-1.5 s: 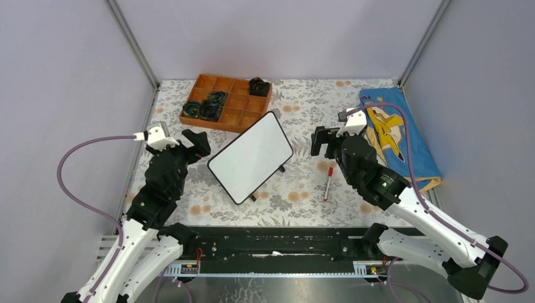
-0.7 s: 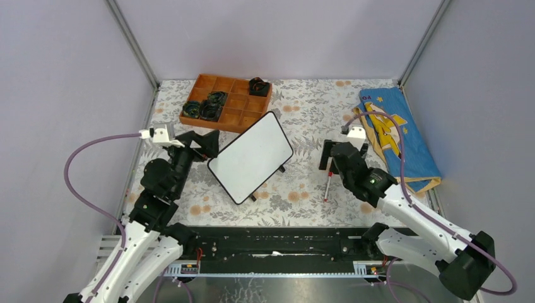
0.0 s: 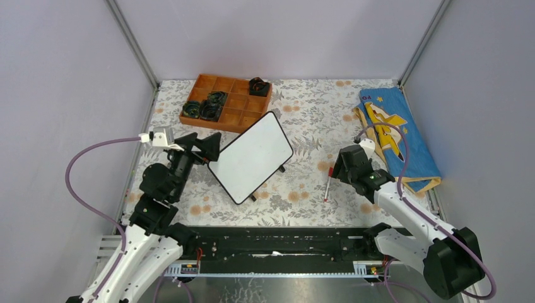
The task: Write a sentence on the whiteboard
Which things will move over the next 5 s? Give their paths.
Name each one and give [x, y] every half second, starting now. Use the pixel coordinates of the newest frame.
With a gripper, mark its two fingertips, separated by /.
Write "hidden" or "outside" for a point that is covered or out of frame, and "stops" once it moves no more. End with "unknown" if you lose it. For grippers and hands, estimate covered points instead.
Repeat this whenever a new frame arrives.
white marker pen: [329, 184] [329, 184] [329, 184] [329, 184] [331, 184] [337, 178] [340, 177] [342, 179] hidden [343, 180] [343, 180]
red marker cap: [330, 172] hidden hidden hidden hidden hidden hidden hidden hidden [346, 168] [346, 168]
robot's right gripper: [335, 171]/[350, 175] [328, 177]/[340, 181] [327, 180]/[337, 183] [327, 180]/[335, 181] [330, 180]/[335, 181] [338, 172]/[338, 172] [341, 170]/[344, 171] [339, 173]/[351, 177] [310, 165]/[321, 165] [282, 172]/[295, 168] [277, 169]/[287, 165]

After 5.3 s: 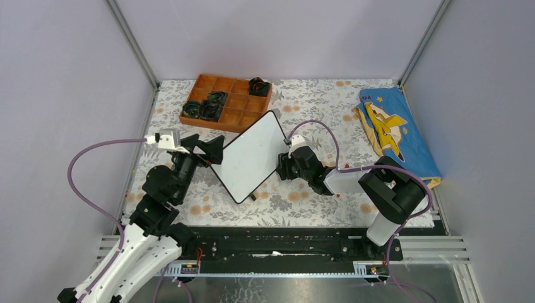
small whiteboard: [250, 157] [250, 157] [252, 156] [254, 155] [266, 149] [276, 144] stops
robot's left gripper: [201, 135]/[224, 136] [201, 135]/[224, 136] [202, 135]/[225, 136] [202, 135]/[226, 136] [204, 135]/[226, 137] [205, 135]/[228, 137] [205, 135]/[228, 137] [205, 135]/[228, 137] [206, 136]/[229, 137] [218, 140]/[240, 138] [230, 164]/[249, 158]
robot's right gripper: [277, 169]/[287, 165] [278, 172]/[288, 168] [279, 170]/[286, 167] [283, 171]/[286, 169] [292, 172]/[296, 171] [298, 172]/[301, 172] [296, 173]/[304, 173] [299, 178]/[315, 178] [317, 163]/[334, 166] [307, 161]/[323, 162] [306, 166]/[321, 166]

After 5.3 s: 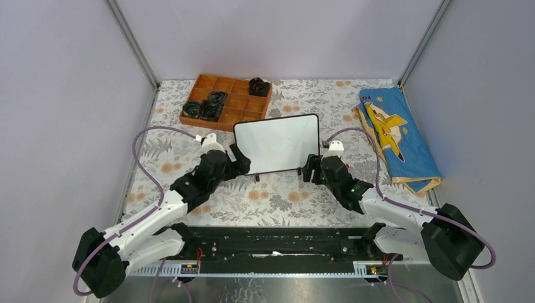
robot's left gripper: [230, 166]/[249, 160] [246, 178]/[263, 175] [248, 182]/[265, 180] [251, 179]/[263, 178] [255, 177]/[263, 177] [256, 178]/[262, 177] [257, 178]/[261, 178] [256, 178]/[262, 178] [253, 174]/[266, 173] [240, 154]/[262, 153] [216, 137]/[242, 136]
robot's right gripper: [303, 169]/[319, 168] [312, 154]/[330, 158] [313, 140]/[328, 149] [312, 133]/[325, 142] [315, 130]/[325, 139] [312, 132]/[320, 141] [310, 136]/[318, 143] [308, 138]/[317, 146] [314, 139]/[326, 147] [340, 145]/[356, 155] [344, 176]/[355, 181]

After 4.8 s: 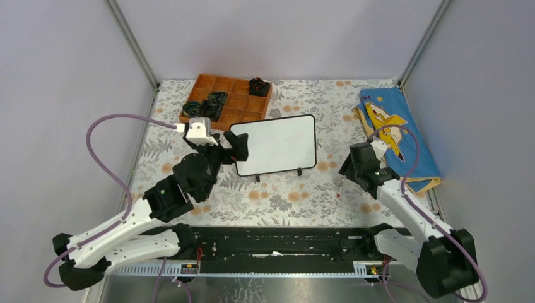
white marker pen: [343, 180] [343, 180] [343, 180] [342, 180] [342, 180] [342, 175] [331, 149] [307, 148] [305, 152] [306, 156] [307, 159]
red marker cap: hidden hidden hidden hidden hidden hidden [332, 132] [305, 130] [302, 134] [303, 138] [304, 141]
robot's left gripper: [221, 135]/[246, 134] [213, 139]/[239, 139] [213, 139]/[239, 139] [213, 139]/[239, 140] [213, 139]/[239, 140] [213, 139]/[239, 140] [234, 135]/[257, 142] [284, 134]/[297, 148] [298, 134]/[307, 146] [305, 138]/[309, 143] [306, 137]/[308, 140]
robot's right gripper: [344, 169]/[357, 175] [340, 175]/[350, 180] [337, 180]/[346, 183] [338, 180]/[345, 183] [341, 181]/[343, 181] [346, 178]/[346, 178] [328, 149]/[328, 149] [306, 150]/[306, 150] [305, 155]/[305, 155] [306, 158]/[306, 158] [307, 161]/[307, 161]

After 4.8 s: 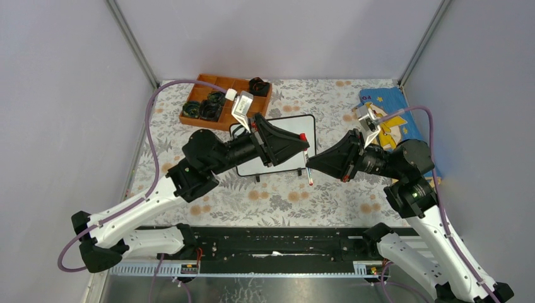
white marker pen: [307, 159] [307, 160] [307, 162] [298, 166] [285, 162] [278, 161] [279, 164] [282, 168] [284, 171] [288, 177] [299, 178]
red marker cap: [303, 141] [304, 142] [304, 143] [293, 146] [278, 143] [269, 143] [271, 146] [273, 149] [276, 153] [269, 143] [258, 137]
robot's left gripper: [306, 137]/[308, 141] [308, 138]/[309, 140] [309, 139]/[309, 140] [294, 142]/[295, 143] [277, 138]/[277, 139] [272, 140]/[272, 141] [273, 141]/[273, 142] [275, 145]/[276, 146] [276, 147]/[277, 148] [278, 148]/[279, 149] [261, 126]/[261, 126]
robot's right gripper: [307, 161]/[307, 161] [307, 162]/[307, 162] [307, 163]/[307, 163] [306, 171]/[303, 155] [279, 173]/[277, 163] [272, 164]/[270, 157] [269, 163]/[269, 161] [273, 167]/[273, 167] [276, 169]/[276, 169] [279, 171]/[279, 171] [285, 180]/[285, 180]

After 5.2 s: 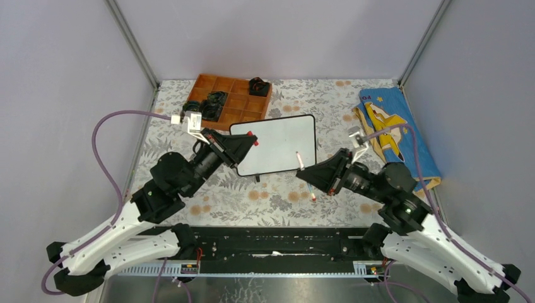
white marker pen: [306, 176] [329, 168] [340, 168] [343, 170] [341, 171] [341, 171] [342, 170] [325, 168] [296, 161] [283, 157] [280, 158]
red marker cap: [253, 139] [249, 163] hidden hidden hidden hidden [278, 204] stops
robot's left gripper: [254, 135]/[256, 136] [262, 177]/[264, 177] [274, 193]/[276, 194] [278, 200]/[280, 201] [278, 203]/[280, 204] [278, 202]/[282, 205] [276, 193]/[287, 199] [250, 162]/[273, 170] [249, 153]/[265, 164] [264, 136]/[268, 144] [270, 141]/[268, 154]
robot's right gripper: [297, 171]/[297, 171] [323, 162]/[323, 162] [335, 162]/[336, 162] [337, 164]/[337, 164] [336, 165]/[336, 165] [336, 165]/[336, 165] [337, 164]/[337, 164] [321, 164]/[321, 164] [280, 155]/[280, 155] [279, 153]/[279, 153] [269, 157]/[269, 157]

